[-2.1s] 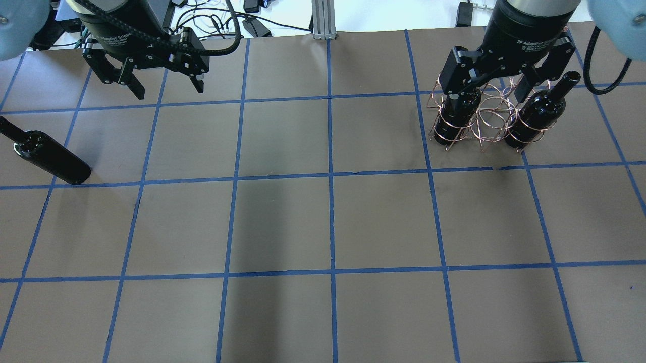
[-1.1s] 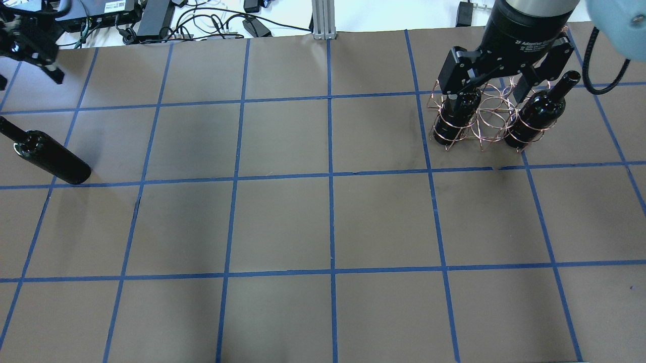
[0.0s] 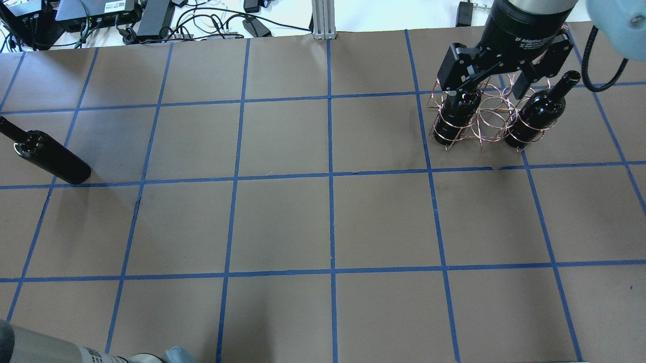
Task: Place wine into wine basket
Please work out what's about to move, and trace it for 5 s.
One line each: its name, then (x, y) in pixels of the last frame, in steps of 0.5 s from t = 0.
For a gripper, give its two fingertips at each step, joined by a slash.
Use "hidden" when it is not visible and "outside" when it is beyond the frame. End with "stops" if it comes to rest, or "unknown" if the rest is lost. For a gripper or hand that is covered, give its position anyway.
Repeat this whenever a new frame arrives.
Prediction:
robot's left gripper: outside outside/(5, 101) outside/(19, 109) outside/(21, 118) outside/(20, 124) outside/(19, 126) outside/(19, 130) outside/(19, 131) outside/(19, 130) (2, 132)/(18, 130) (1, 127)/(15, 126)

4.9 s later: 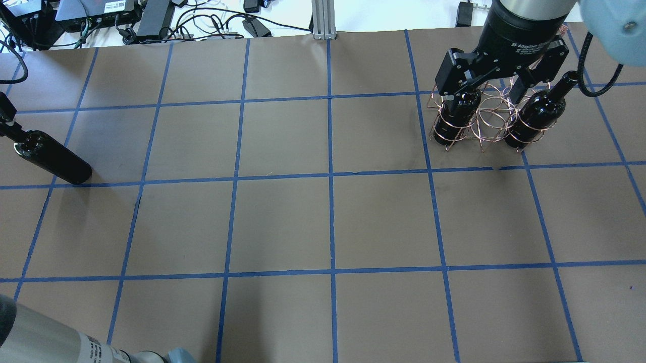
dark wine bottle: (49, 154) (56, 142) (110, 162) (170, 184) (221, 209) (241, 225) (247, 233) (244, 238) (241, 239) (237, 237) (234, 235)
robot's left gripper: (2, 130)/(16, 129) (5, 117)/(20, 115) (66, 118)/(83, 114) (140, 158)/(158, 151) (209, 194)/(225, 186) (223, 210)/(239, 202) (229, 217)/(245, 208) (225, 222)/(241, 214) (221, 222)/(237, 215) (216, 218)/(232, 211) (212, 218)/(229, 212)

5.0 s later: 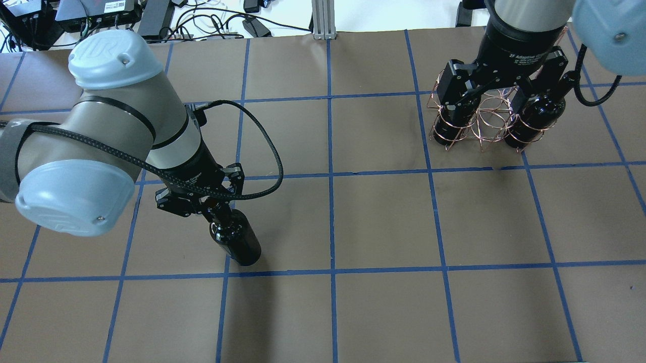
dark wine bottle: (234, 235) (236, 239) (236, 242) stops
robot's left gripper: (212, 218)/(229, 212) (213, 222)/(230, 216) (213, 224)/(230, 217) (209, 228)/(232, 219) (202, 210)/(230, 200) (151, 156)/(192, 146) (50, 128)/(96, 125) outside/(38, 134) outside/(28, 146) stops
robot's right gripper: (454, 115)/(512, 108) (452, 111)/(510, 105) (454, 108)/(512, 101) (453, 108)/(511, 101) (452, 108)/(510, 101) (453, 110)/(510, 103) (454, 105)/(513, 97) (398, 118)/(455, 105) (301, 148)/(360, 138) (226, 195)/(283, 187) (197, 219)/(250, 212)

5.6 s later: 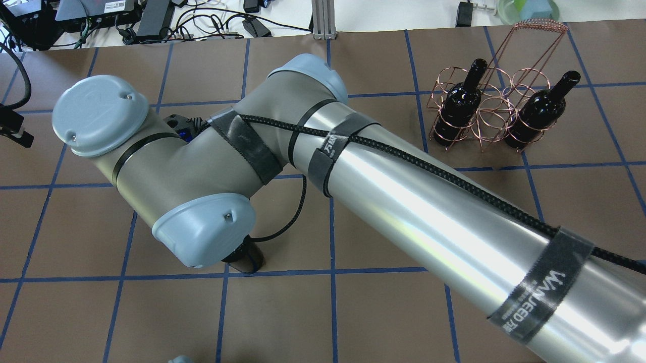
robot's right gripper: (189, 214)/(238, 208) (193, 214)/(239, 208) (199, 212)/(243, 206) (206, 214)/(242, 209) (212, 219)/(244, 214) (218, 221)/(237, 218) (226, 222)/(226, 222) (219, 218)/(233, 217) (212, 224)/(246, 220) (215, 232)/(246, 228) (213, 229)/(244, 225)

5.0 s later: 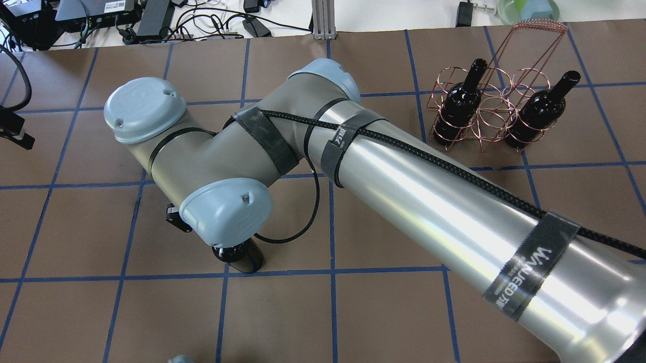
dark wine bottle: (235, 247) (235, 248) (235, 252) (235, 251) (235, 248) (235, 247) (235, 247) (234, 248) (237, 240) (287, 203) (349, 167)
robot's right gripper: (213, 229)/(244, 225) (217, 229)/(241, 226) (225, 229)/(229, 228) (227, 225)/(227, 225) (220, 221)/(238, 219) (209, 225)/(244, 223) (207, 234)/(241, 231) (215, 236)/(232, 234) (219, 228)/(237, 227) (262, 190)/(280, 189) (332, 145)/(350, 143)

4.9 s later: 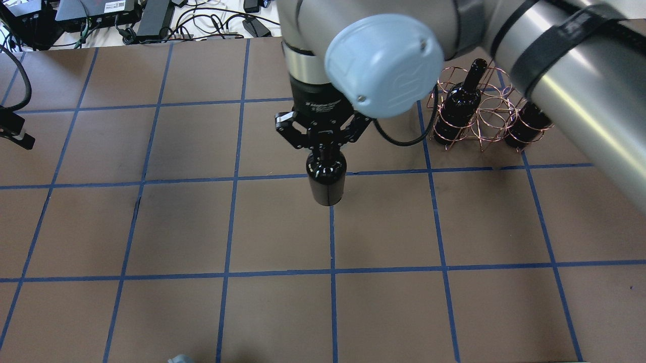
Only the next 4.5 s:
dark wine bottle: (326, 173) (413, 151) (497, 128) (524, 113) (537, 101) (527, 95) (518, 90) (514, 91) (511, 96) (508, 101)
robot's left gripper: outside/(30, 145) outside/(30, 145) outside/(40, 140) (63, 126)/(116, 114) (112, 114)/(168, 106) (131, 98)/(185, 91) (139, 98)/(192, 91) (143, 101)/(196, 94) (145, 103)/(198, 97) (144, 108)/(197, 102)
robot's right gripper: (310, 160)/(328, 158) (409, 118)/(428, 114) (512, 102)/(532, 95) (567, 86)/(585, 77) (559, 69)/(576, 60) (547, 64)/(561, 55) (538, 62)/(551, 53) (535, 64)/(548, 55) (532, 69)/(543, 59) (528, 75)/(539, 65)

